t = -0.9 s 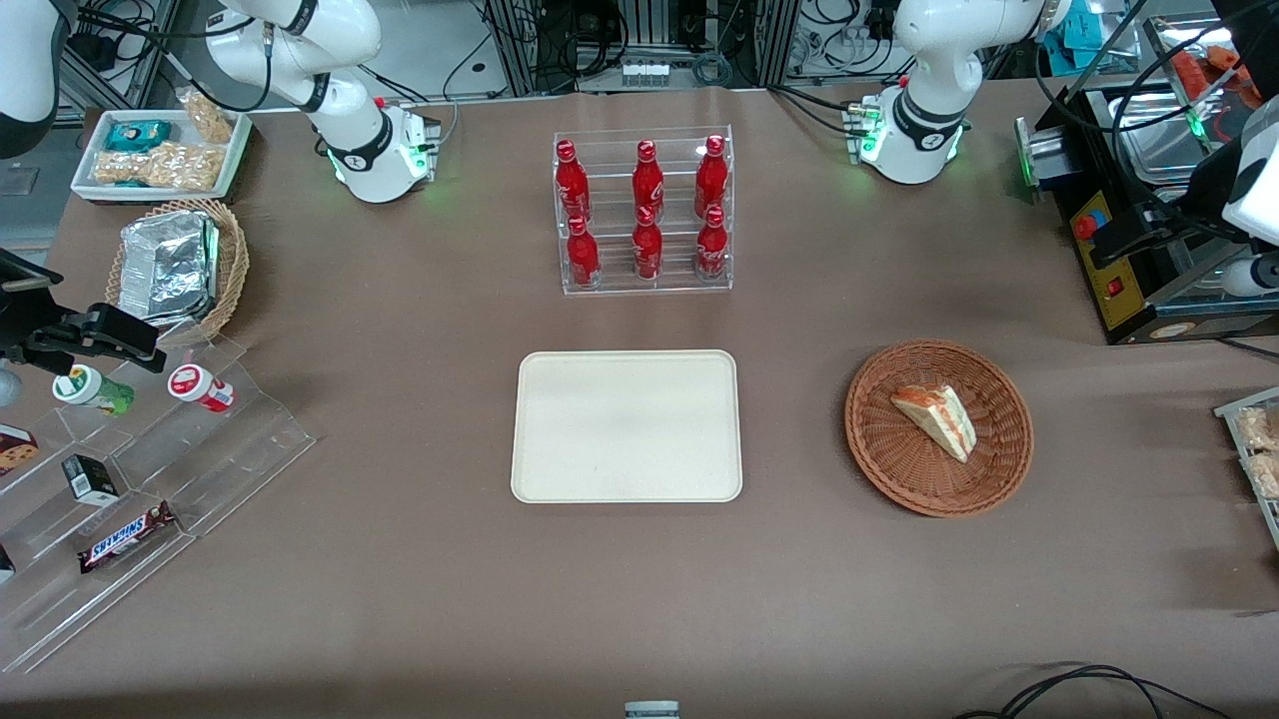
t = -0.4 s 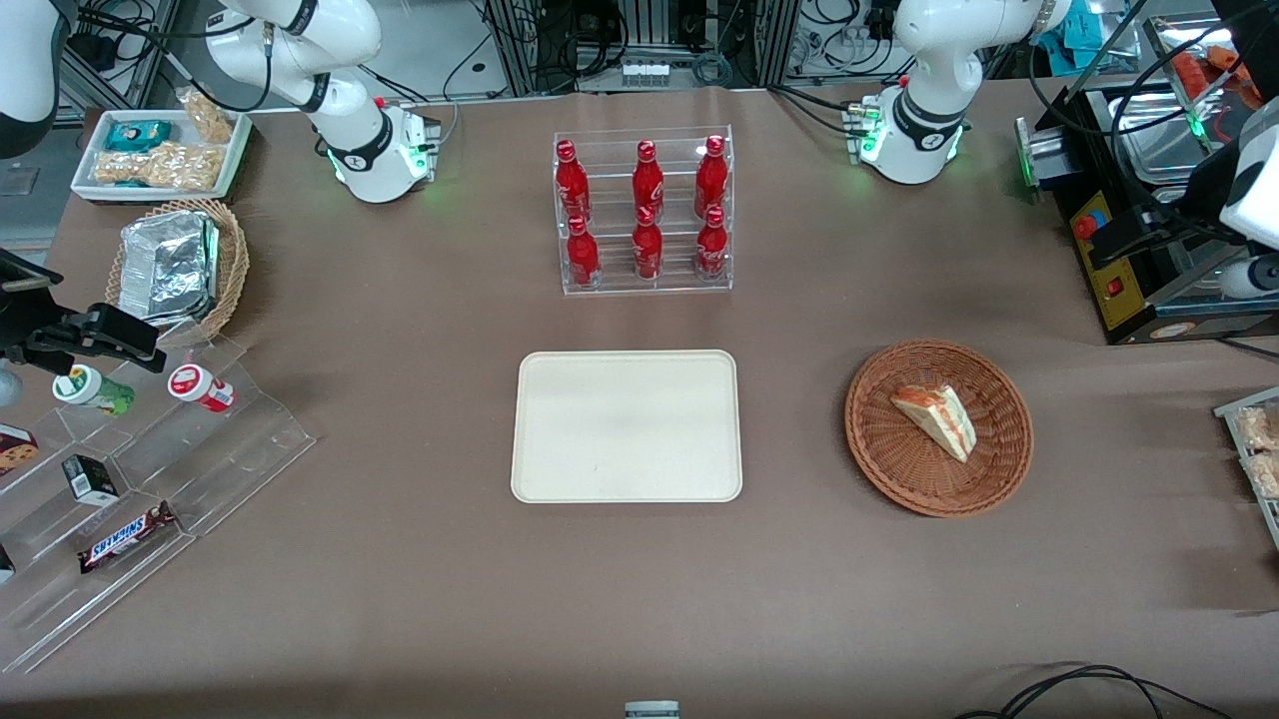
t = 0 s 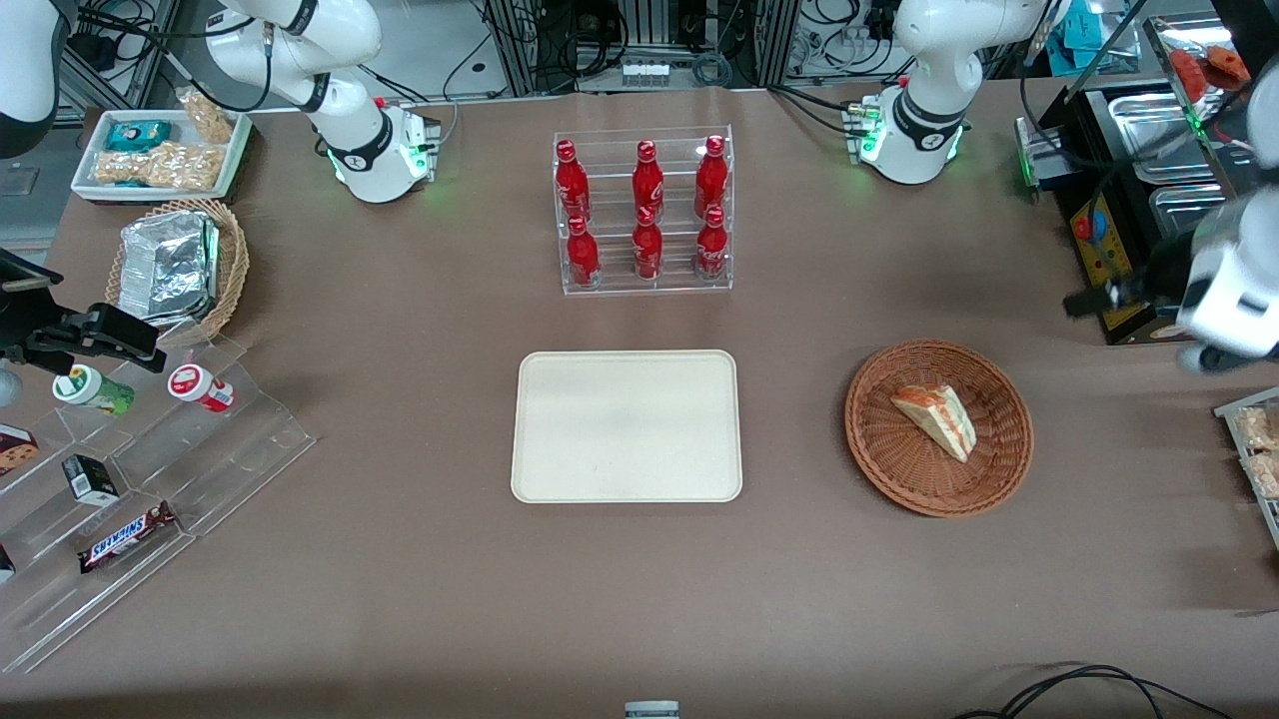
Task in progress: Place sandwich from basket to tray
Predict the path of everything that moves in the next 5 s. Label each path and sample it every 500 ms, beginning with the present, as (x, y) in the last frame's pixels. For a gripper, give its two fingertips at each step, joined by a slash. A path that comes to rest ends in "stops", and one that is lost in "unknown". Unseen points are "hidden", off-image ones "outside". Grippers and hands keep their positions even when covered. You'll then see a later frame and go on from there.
triangular sandwich: (937, 419) (937, 419) (937, 419) (937, 419) (937, 419) (937, 419) (931, 410) (846, 404) (763, 410) (680, 415) (639, 417)
gripper: (1069, 311)/(1139, 286) (1019, 396)/(1070, 362) (995, 435)/(1027, 390) (968, 448)/(995, 402) (936, 452)/(961, 409) (915, 436)/(936, 401) (935, 416)/(945, 400) (833, 413)/(845, 404) (688, 407)/(698, 403) (630, 406)/(645, 403) (619, 404)/(653, 400)

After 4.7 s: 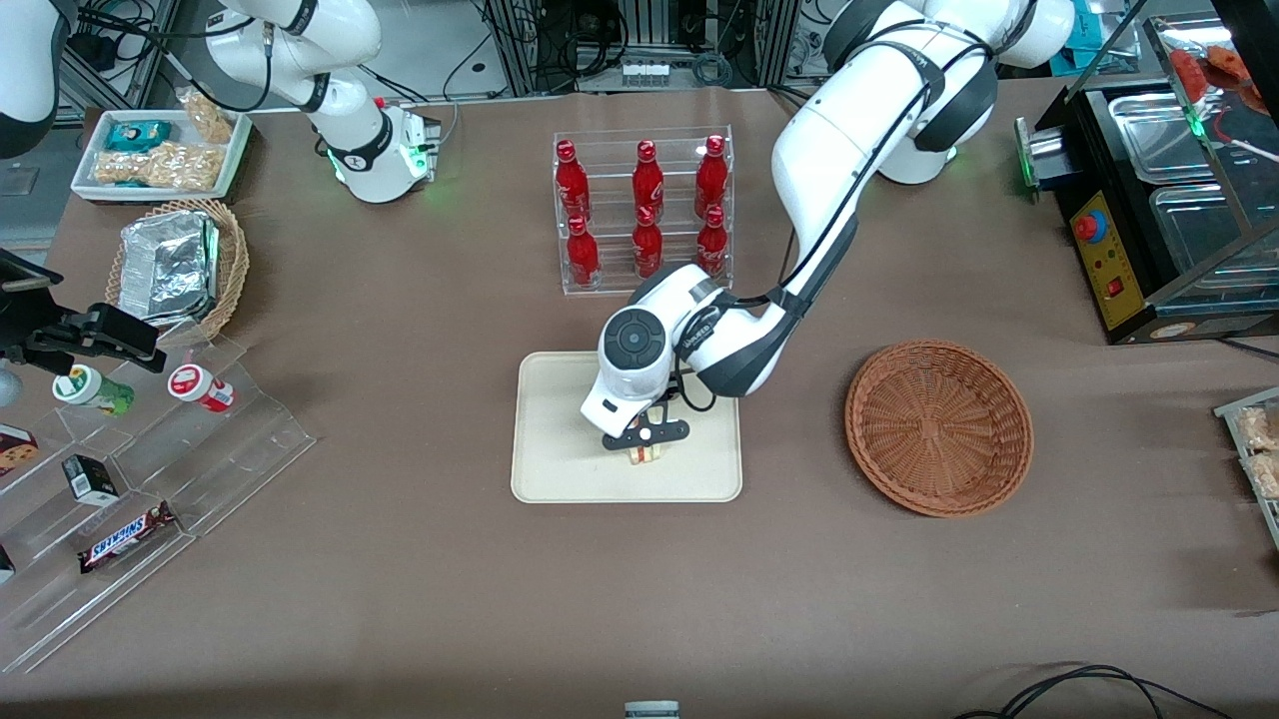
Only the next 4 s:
gripper: (623, 407)/(653, 402) (607, 412)/(655, 406) (668, 429)/(728, 413) (825, 401)/(893, 380) (988, 360)/(1059, 334) (1047, 313)/(1123, 291) (1073, 270)/(1160, 258) (1067, 272)/(1156, 261) (1058, 272)/(1147, 263)

